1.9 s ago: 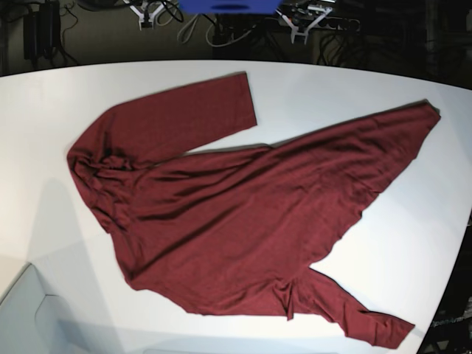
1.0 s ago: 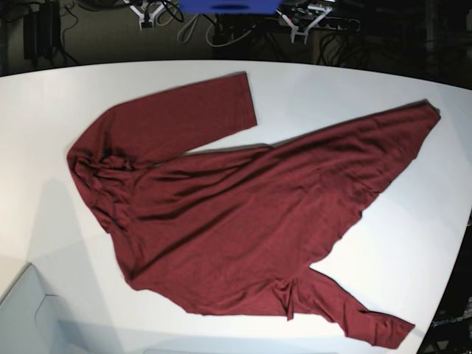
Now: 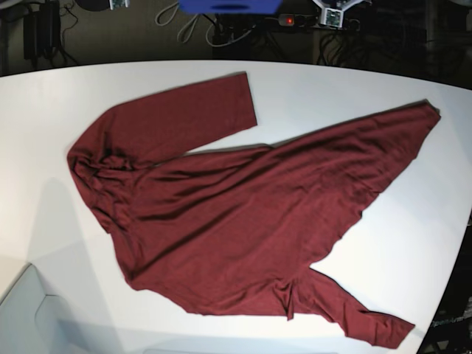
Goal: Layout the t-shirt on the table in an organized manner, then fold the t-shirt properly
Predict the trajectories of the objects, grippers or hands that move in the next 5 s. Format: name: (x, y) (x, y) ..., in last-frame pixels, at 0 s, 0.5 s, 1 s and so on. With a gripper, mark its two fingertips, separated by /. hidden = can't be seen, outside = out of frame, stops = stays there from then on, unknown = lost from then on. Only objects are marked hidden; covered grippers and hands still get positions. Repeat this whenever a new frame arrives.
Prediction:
dark red long-sleeved t-shirt: (239, 205) (239, 205) (239, 205) (239, 205) (239, 205) (241, 205) (249, 201) stops
robot's left gripper: (314, 23)/(314, 23) (321, 45)/(321, 45) (349, 68)/(349, 68) (360, 83)/(350, 82) (402, 89)/(389, 90) (407, 89)/(394, 90) (409, 96)/(396, 97) (442, 105)/(430, 109) outside/(461, 109) (456, 107)/(436, 122) (447, 113)/(431, 127)
robot's right gripper: outside (113, 36)/(112, 36) (120, 79)/(119, 79) (169, 90)/(153, 94) (211, 112)/(198, 116) (228, 100)/(228, 100) (261, 82)/(260, 82) (253, 79)/(252, 80) (249, 82)/(248, 82) stops

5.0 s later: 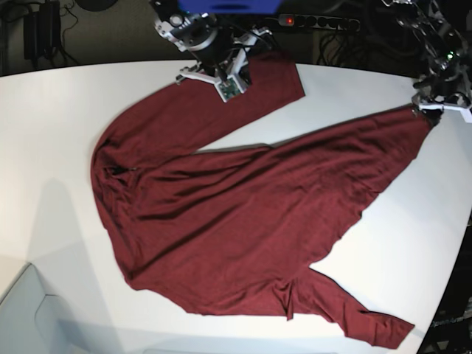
dark red long-sleeved t-shirt: (249, 201) (249, 201) (249, 204) (252, 205) (255, 206) stops
robot's left gripper: (447, 113)/(431, 127) (435, 123)/(433, 125) (458, 154)/(457, 154) outside outside (448, 312)/(447, 313) (439, 322)/(438, 322) (432, 337)/(421, 347) (425, 273)/(414, 282) (386, 168)/(374, 174) (366, 148)/(353, 152)
robot's right gripper: (249, 84)/(248, 85) (246, 84)/(245, 84) (246, 84)/(245, 84) (246, 89)/(245, 89) (237, 98)/(236, 98) (231, 101)/(231, 101) (229, 102)/(228, 102) (224, 104)/(224, 105) (225, 107)/(224, 108) stops

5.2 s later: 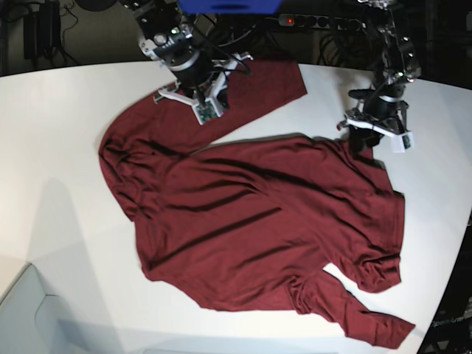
dark red long-sleeved t-shirt: (257, 208) (258, 207) (258, 207) (258, 207) (258, 207) (258, 207) (258, 207) (258, 207) (263, 205) (271, 202) (277, 199)
robot's left gripper: (366, 146)/(353, 150) (369, 139)/(355, 143) (383, 131)/(370, 136) (379, 134)/(373, 137) (398, 120)/(398, 120) (408, 116)/(403, 119) (380, 127)/(359, 135) (374, 133)/(364, 138) (399, 119)/(399, 119) (440, 131)/(439, 131) (436, 119)/(436, 119)

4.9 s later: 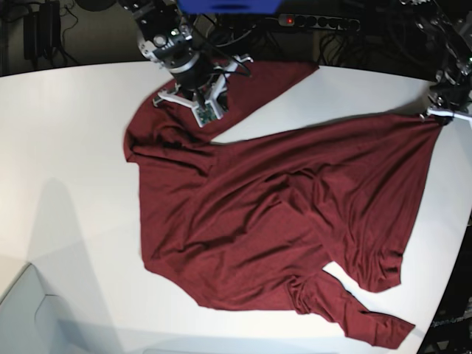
dark red long-sleeved t-shirt: (277, 200) (277, 198) (277, 198) (275, 199) (269, 200) (260, 200) stops
robot's left gripper: (440, 124)/(440, 124) (428, 110)/(427, 110) (421, 114)/(421, 114) (418, 114)/(417, 115) (415, 115)/(415, 116) (402, 129)/(402, 129) (402, 131)/(401, 131) (399, 131)/(398, 131) (417, 129)/(415, 131) (432, 135)/(429, 137) (393, 211)/(391, 213)
robot's right gripper: (226, 113)/(225, 113) (198, 163)/(197, 163) (170, 249)/(169, 249) (157, 257)/(157, 257) (127, 251)/(126, 251) (96, 245)/(96, 245) (90, 244)/(90, 244) (114, 260)/(113, 260) (117, 261)/(116, 261) (122, 251)/(121, 251) (124, 271)/(121, 271)

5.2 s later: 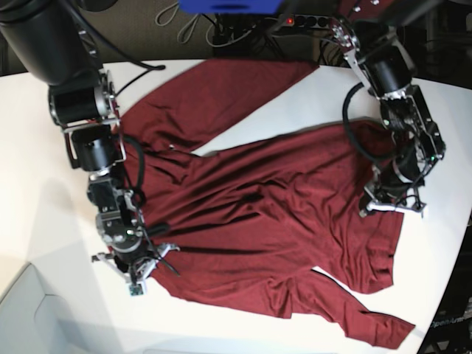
dark red long-sleeved t-shirt: (259, 201) (259, 201) (257, 200) (254, 199) (251, 198) (251, 198) (251, 198) (250, 196) stops
robot's left gripper: (367, 214)/(364, 216) (368, 205)/(366, 207) (382, 196)/(380, 197) (385, 186)/(383, 187) (395, 228)/(393, 230) (383, 232)/(381, 234) (383, 212)/(381, 213) (400, 200)/(397, 201) (397, 196)/(395, 197) (388, 250)/(385, 251) (382, 219)/(380, 220)
robot's right gripper: (147, 277)/(142, 277) (149, 255)/(148, 255) (124, 243)/(123, 243) (113, 229)/(112, 230) (136, 262)/(135, 262) (163, 283)/(162, 283) (145, 256)/(144, 256) (125, 251)/(125, 251) (109, 248)/(108, 248) (125, 268)/(124, 268) (134, 275)/(134, 275)

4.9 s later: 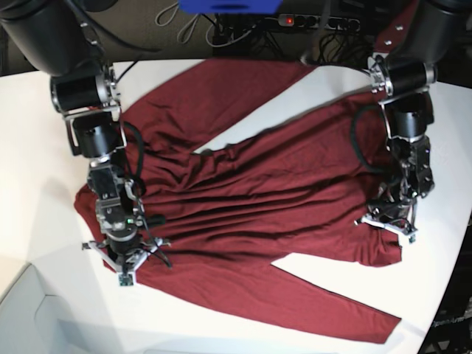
dark red long-sleeved t-shirt: (248, 194) (248, 192) (249, 191) (248, 189) (248, 189) (248, 189) (247, 188) (245, 187) (241, 185) stops
robot's left gripper: (375, 226)/(372, 227) (399, 204)/(397, 205) (389, 181)/(386, 183) (374, 163)/(371, 164) (405, 190)/(402, 191) (385, 193)/(383, 195) (391, 181)/(389, 181) (380, 160)/(378, 160) (376, 141)/(373, 142) (382, 168)/(380, 169) (384, 170)/(382, 171)
robot's right gripper: (131, 272)/(130, 272) (136, 274)/(135, 274) (140, 271)/(139, 271) (141, 271)/(140, 271) (146, 271)/(145, 271) (166, 254)/(166, 254) (134, 249)/(133, 249) (128, 245)/(127, 245) (128, 247)/(127, 247) (162, 268)/(161, 268) (175, 256)/(174, 256)

